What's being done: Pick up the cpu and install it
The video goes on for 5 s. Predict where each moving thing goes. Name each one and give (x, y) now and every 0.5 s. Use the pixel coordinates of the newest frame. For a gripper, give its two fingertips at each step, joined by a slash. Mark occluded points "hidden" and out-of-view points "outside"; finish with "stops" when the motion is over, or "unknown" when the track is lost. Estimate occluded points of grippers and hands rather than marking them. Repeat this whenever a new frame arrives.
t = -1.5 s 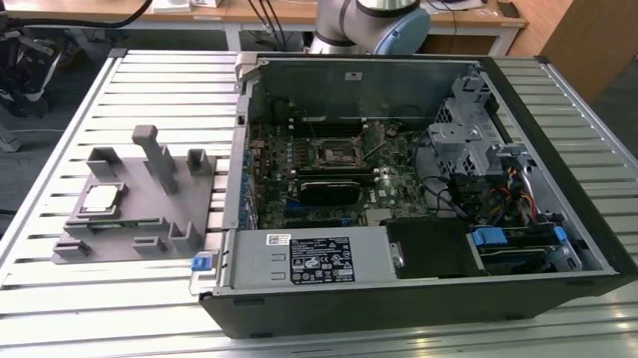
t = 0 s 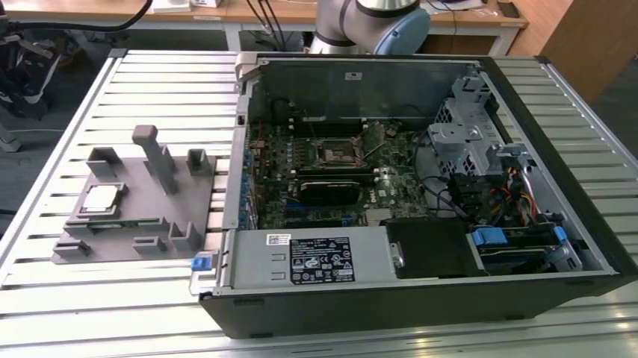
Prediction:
gripper: (44, 119)/(43, 119) (43, 120)/(43, 120) (43, 120)/(42, 120) (43, 121)/(42, 121) (42, 122)/(42, 122) (42, 122)/(41, 122) (41, 123)/(41, 123) (41, 123)/(40, 123) (41, 124)/(40, 124) (53, 128)/(32, 127) (63, 131)/(26, 131)

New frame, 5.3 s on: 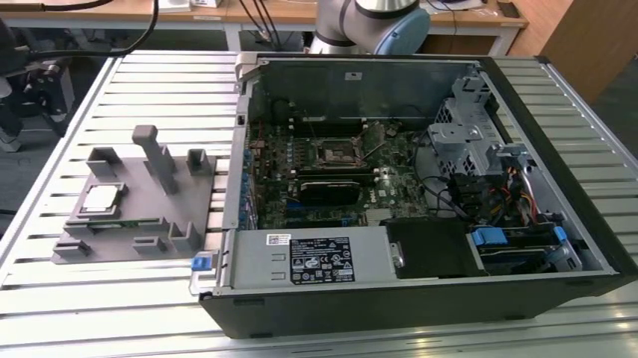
gripper: (66, 135)/(24, 135) (69, 141)/(28, 140) (76, 145)/(30, 144) (79, 150)/(34, 149) (82, 152)/(37, 152) (85, 157)/(41, 157) (88, 161)/(45, 161) (91, 165)/(48, 165) (94, 169)/(53, 169) (97, 173)/(57, 173) (100, 176)/(60, 177)

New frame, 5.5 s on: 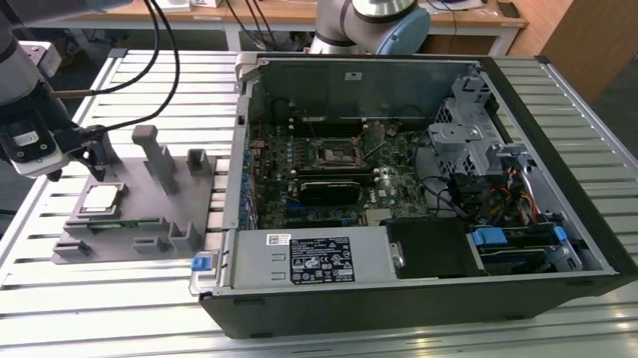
gripper: (103, 180)/(63, 180) (106, 183)/(67, 184) (108, 187)/(70, 187) (112, 189)/(74, 189) (114, 191)/(76, 191) (118, 194)/(76, 194) (120, 196)/(79, 196) (121, 198)/(81, 198) (120, 199)/(84, 199) stops

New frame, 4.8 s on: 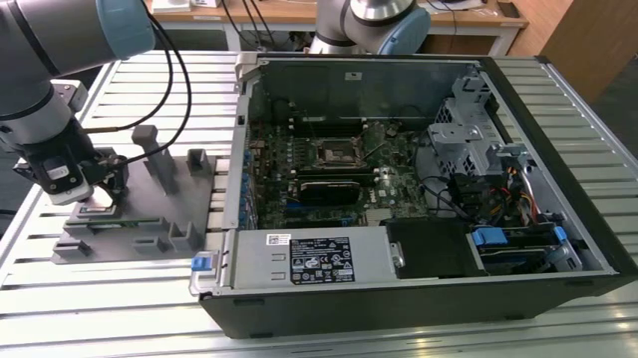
silver square CPU: (101, 197) (101, 197) (101, 197) (101, 197) (100, 197) (98, 196) (97, 196) (96, 196) (91, 191) (84, 184) (77, 176)
gripper: (119, 200)/(87, 200) (117, 201)/(89, 200) (117, 201)/(89, 200) (117, 200)/(89, 200) (118, 200)/(85, 199) (118, 200)/(85, 200) (118, 200)/(85, 200) (116, 201)/(88, 201) (112, 196)/(84, 196) (106, 188)/(77, 188) (100, 179)/(69, 179)

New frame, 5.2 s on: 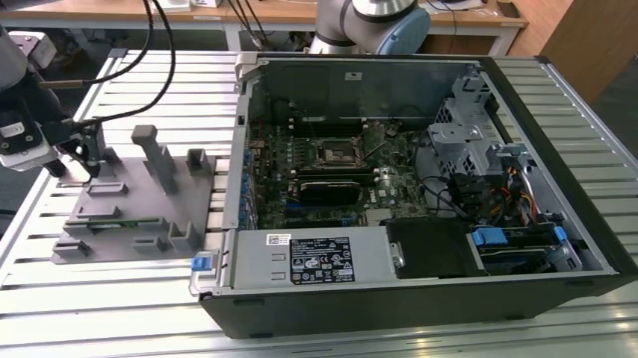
silver square CPU: (74, 173) (65, 162) (55, 152) (45, 141) (33, 129) (21, 116) (13, 104) (22, 101) (37, 101) (55, 99) (74, 96)
gripper: (97, 175)/(66, 175) (90, 166)/(57, 166) (82, 155)/(48, 155) (73, 144)/(38, 144) (64, 132)/(28, 132) (55, 119)/(16, 119) (45, 107)/(5, 106) (53, 106)/(13, 105) (71, 105)/(32, 104) (89, 104)/(50, 103) (104, 101)/(66, 100)

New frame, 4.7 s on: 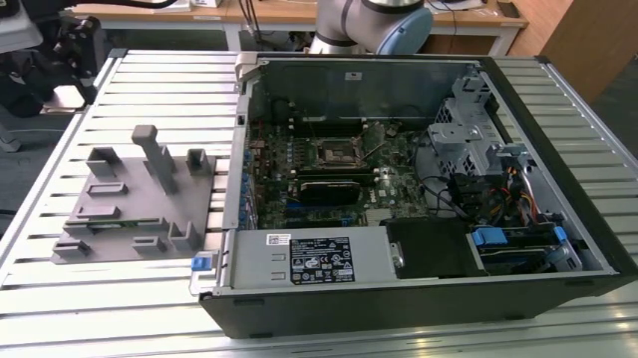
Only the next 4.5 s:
silver square CPU: (63, 98) (81, 94) (97, 91) (112, 88) (122, 88) (132, 89) (145, 90) (161, 90) (176, 91) (191, 91)
gripper: (95, 104)/(56, 102) (110, 99)/(73, 97) (124, 93)/(88, 92) (136, 93)/(101, 91) (148, 93)/(114, 91) (155, 94)/(121, 92) (169, 94)/(135, 93) (185, 95)/(151, 93) (199, 95)/(166, 93) (214, 95)/(181, 93)

